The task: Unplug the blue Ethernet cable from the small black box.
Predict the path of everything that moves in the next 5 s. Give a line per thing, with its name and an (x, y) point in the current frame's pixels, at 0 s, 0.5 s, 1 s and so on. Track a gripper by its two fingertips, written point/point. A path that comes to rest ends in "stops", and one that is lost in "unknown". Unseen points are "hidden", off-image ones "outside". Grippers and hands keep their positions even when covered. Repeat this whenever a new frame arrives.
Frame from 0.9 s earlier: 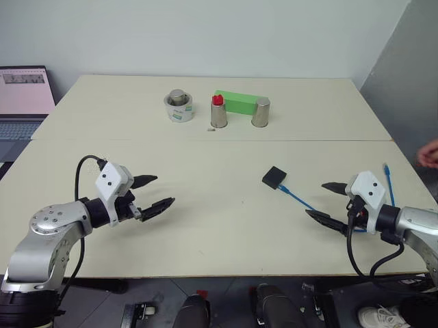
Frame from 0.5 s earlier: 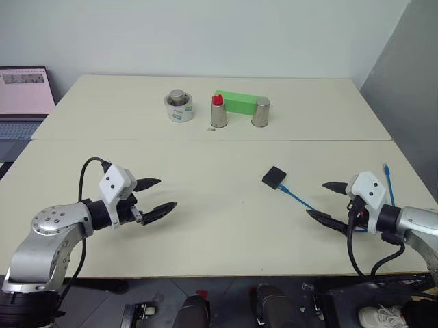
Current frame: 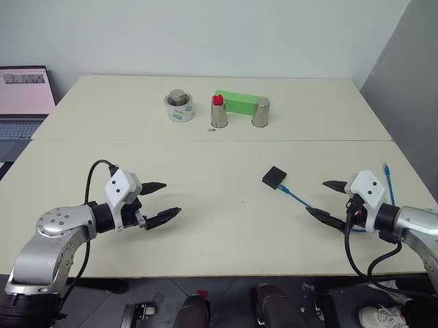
small black box: (274, 178) (273, 177) (273, 177) (255, 172) (227, 178) (219, 177) (216, 181) (219, 192) (222, 194) stops
blue Ethernet cable: (348, 206) (346, 206) (346, 206) (339, 199) (316, 189) (310, 189) (306, 190) (305, 198) (306, 198) (306, 198) (308, 202)
left gripper: (167, 185)/(181, 208) (198, 191)/(207, 218) (201, 189)/(209, 216) (203, 182)/(213, 202) (211, 177)/(219, 187) (220, 179)/(224, 185) (220, 183)/(223, 188) (223, 193)/(224, 201) (225, 195)/(225, 203) stops
right gripper: (322, 183)/(305, 208) (298, 182)/(280, 201) (285, 184)/(276, 195) (268, 180)/(266, 184) (244, 179)/(244, 184) (237, 177)/(237, 183) (234, 177)/(234, 187) (240, 179)/(235, 203) (236, 187)/(232, 208) (234, 196)/(232, 206) (234, 201)/(233, 206)

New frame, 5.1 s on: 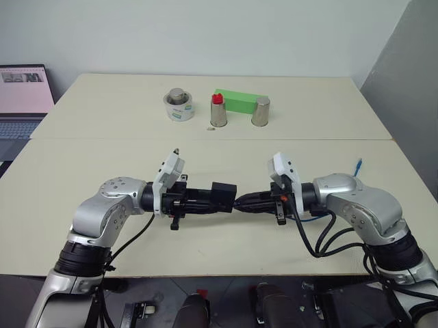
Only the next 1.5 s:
small black box: (223, 197) (210, 202) (202, 187) (169, 158)
blue Ethernet cable: (308, 203) (320, 197) (341, 192) (348, 192)
left gripper: (225, 197)/(225, 206) (214, 201)/(214, 210) (206, 186)/(207, 193) (170, 156)/(174, 160)
right gripper: (234, 202)/(233, 206) (263, 183)/(261, 187) (286, 155)/(276, 165) (253, 158)/(241, 181)

